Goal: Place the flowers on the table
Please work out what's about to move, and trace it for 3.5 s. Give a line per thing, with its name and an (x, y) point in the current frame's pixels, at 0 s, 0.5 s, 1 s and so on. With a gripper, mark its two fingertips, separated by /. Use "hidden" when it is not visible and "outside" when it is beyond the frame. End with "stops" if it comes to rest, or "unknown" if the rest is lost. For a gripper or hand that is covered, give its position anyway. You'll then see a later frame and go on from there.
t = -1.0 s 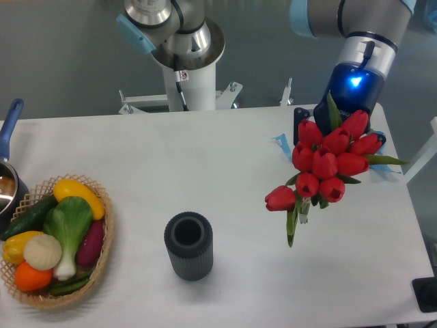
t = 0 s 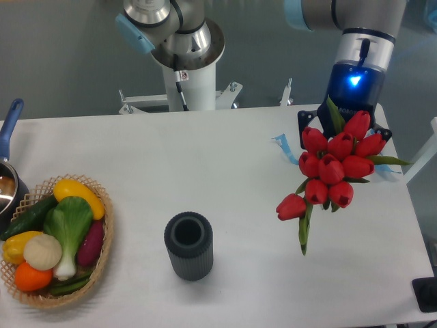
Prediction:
red tulip bouquet: (334, 169) (323, 186) (306, 208) (306, 225) (302, 239) (307, 261) (320, 271) (320, 271)
gripper: (340, 187)/(312, 179) (339, 193)/(312, 188) (324, 206)/(304, 197) (323, 224)/(305, 214) (311, 237)/(294, 226) (308, 243)/(286, 227) (318, 248)/(286, 226) (341, 241)/(304, 220)

